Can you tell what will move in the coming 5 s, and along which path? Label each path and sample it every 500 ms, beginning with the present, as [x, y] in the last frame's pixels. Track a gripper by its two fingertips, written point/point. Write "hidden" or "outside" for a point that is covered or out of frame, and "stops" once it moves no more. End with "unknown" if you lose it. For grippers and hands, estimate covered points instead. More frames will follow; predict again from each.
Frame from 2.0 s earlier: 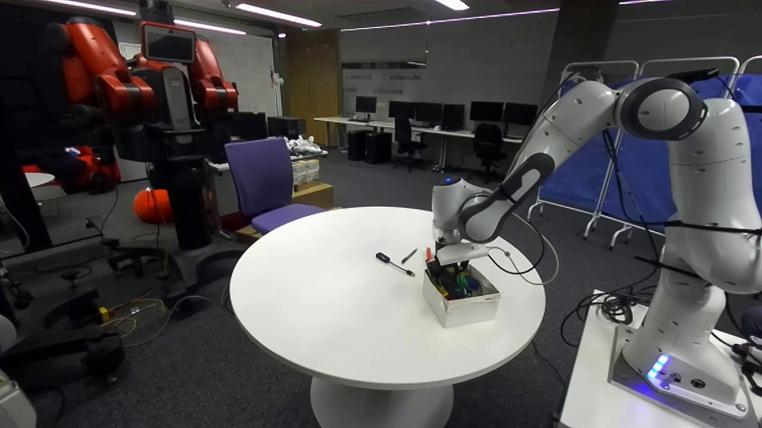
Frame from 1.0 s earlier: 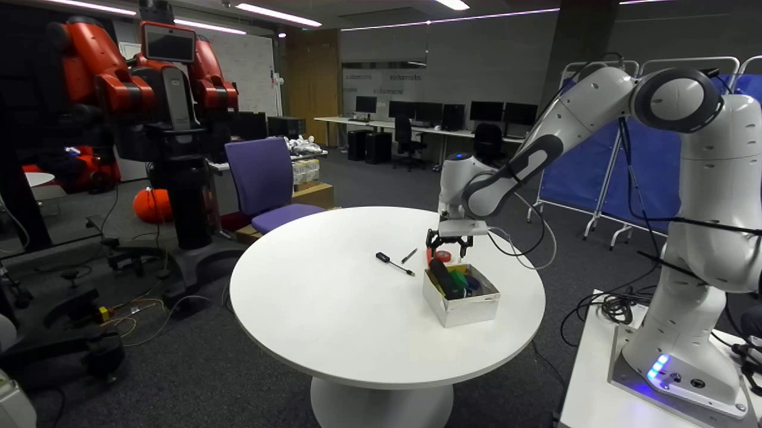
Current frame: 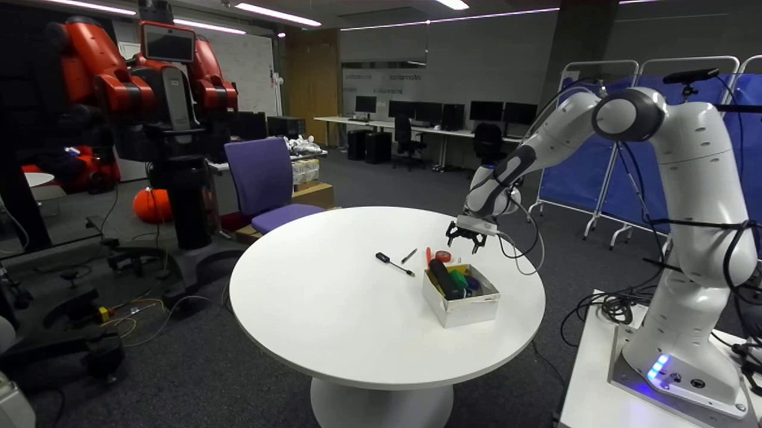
gripper: [472, 252]/[451, 246] [468, 263]/[446, 257] [468, 269]/[449, 265] [466, 270]/[453, 267] [460, 268]/[457, 267] [455, 263]/[454, 263] [449, 240]/[449, 240] [453, 232]/[452, 232] [464, 237]/[452, 234] [476, 247]/[453, 241] [469, 255]/[447, 250]

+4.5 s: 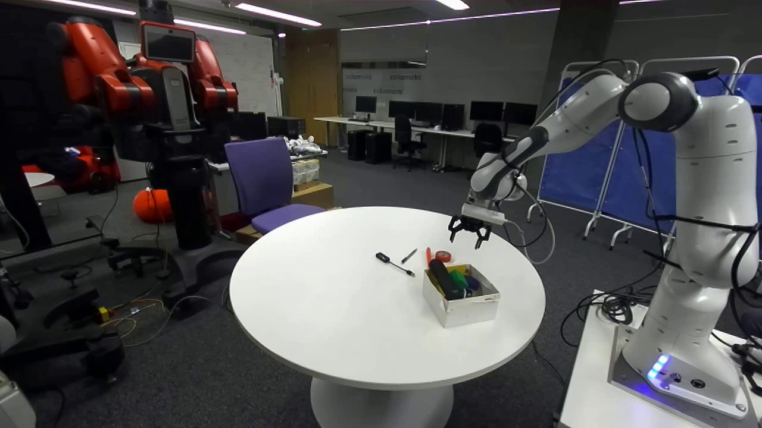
gripper: [475, 248]/[453, 241] [469, 256]/[446, 250] [465, 265]/[443, 261] [464, 267]/[442, 265] [460, 269]/[438, 268] [458, 272]/[436, 271] [457, 274]/[436, 273] [454, 274]/[436, 273] [445, 273]/[439, 272] stops

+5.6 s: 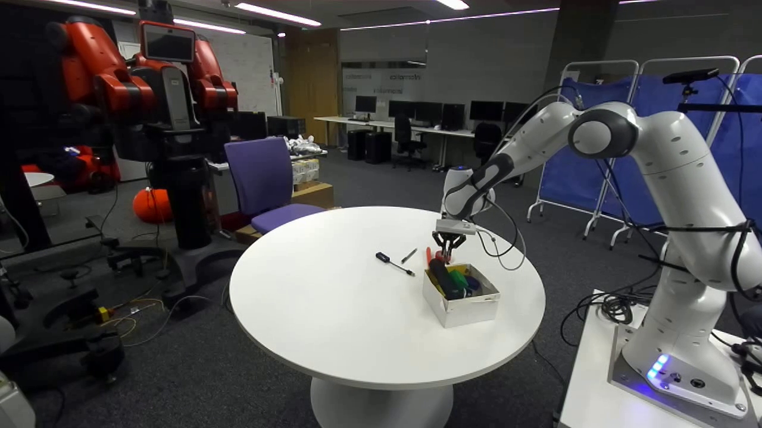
black-handled scissors: [448, 257] [451, 256] [454, 256] [461, 269] [466, 282] stops
gripper: [448, 255]/[445, 255] [447, 235]/[444, 234] [452, 243]/[449, 243] [461, 264]/[458, 264] [468, 273]/[460, 273] [477, 255]/[454, 253] [480, 232]/[456, 225] [473, 242]/[451, 236] [461, 255]/[440, 250] [452, 258]/[431, 254] [450, 260]/[429, 257]

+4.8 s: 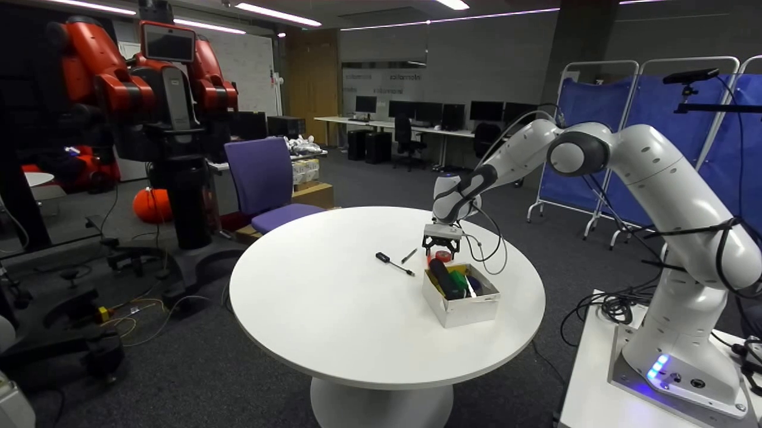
orange utility knife: [429, 257] [429, 257] [431, 257] [435, 258] [432, 253] [432, 240] [447, 243] [468, 265] [475, 274] stops
gripper: [451, 259]/[430, 256] [449, 262]/[428, 259] [445, 264]/[429, 263] [439, 265]/[434, 264] [434, 258]/[430, 257] [432, 241]/[427, 240] [449, 246]/[444, 246] [472, 268]/[466, 268] [480, 278]/[474, 278] [476, 274]/[470, 274] [473, 274]/[467, 274]

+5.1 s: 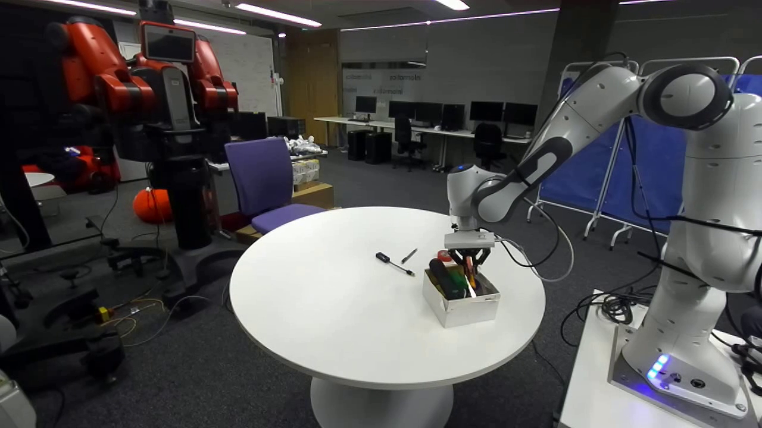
gripper: [473, 274]/[468, 274] [476, 276]/[470, 276] [472, 277]/[467, 277] [471, 282]/[465, 282] [479, 280]/[457, 281] [477, 271]/[450, 269] [482, 240]/[457, 237] [480, 233]/[458, 225] [472, 248]/[453, 239] [468, 256]/[450, 248] [465, 261]/[447, 254]

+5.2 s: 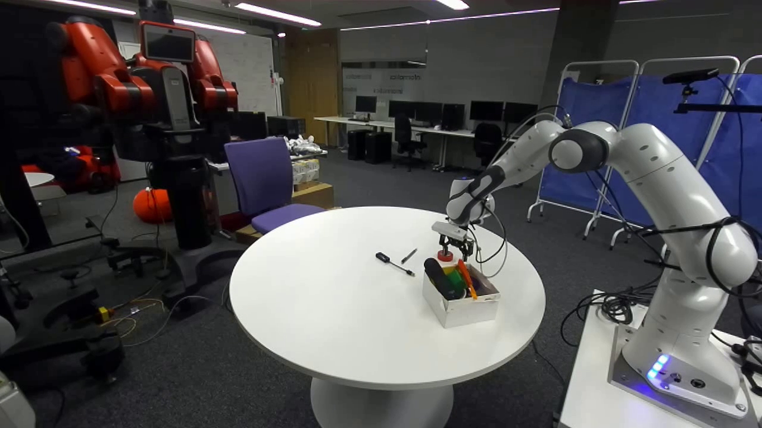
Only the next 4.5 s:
red tape roll: [445, 256] [445, 256] [446, 256] [448, 257] [450, 258] [450, 252] [451, 245] [459, 254] [467, 263] [471, 263]
gripper: [464, 262]/[447, 255] [457, 259]/[448, 256] [463, 260]/[446, 253] [465, 263]/[450, 258] [459, 263]/[455, 261] [455, 258]/[451, 256] [455, 245]/[450, 243] [472, 259]/[467, 258] [477, 266]/[471, 266] [485, 264]/[479, 264]

